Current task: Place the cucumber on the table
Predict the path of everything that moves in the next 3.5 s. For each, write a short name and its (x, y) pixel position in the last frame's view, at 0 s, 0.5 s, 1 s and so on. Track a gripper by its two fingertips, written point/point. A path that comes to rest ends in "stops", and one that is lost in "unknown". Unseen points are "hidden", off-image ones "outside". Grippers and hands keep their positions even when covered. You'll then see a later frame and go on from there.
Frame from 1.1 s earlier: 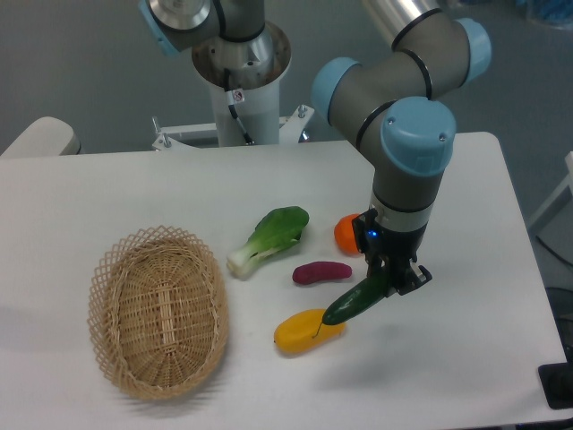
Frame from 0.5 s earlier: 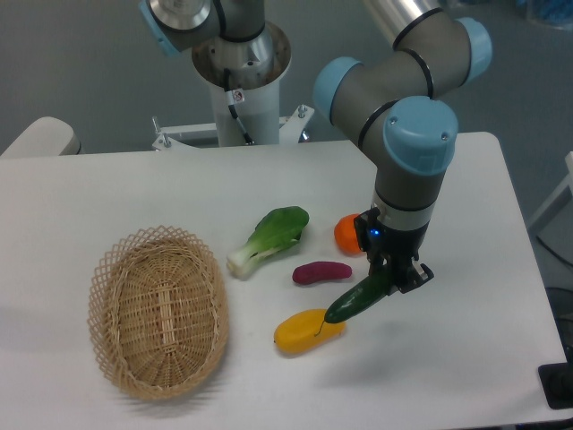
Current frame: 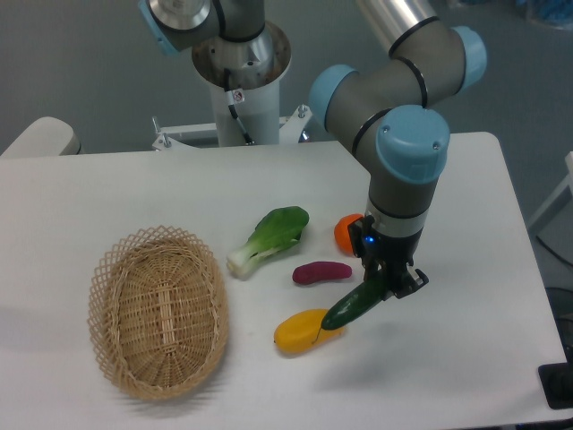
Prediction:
dark green cucumber: (359, 300) (363, 326) (391, 323) (394, 315) (398, 306) (399, 301) stops
gripper: (382, 291)/(373, 281) (385, 310)/(374, 302) (409, 307)/(397, 301) (416, 291)/(405, 285) (412, 286)/(401, 279) (443, 295)/(399, 271) (421, 326)/(373, 298) (416, 298)/(374, 261)

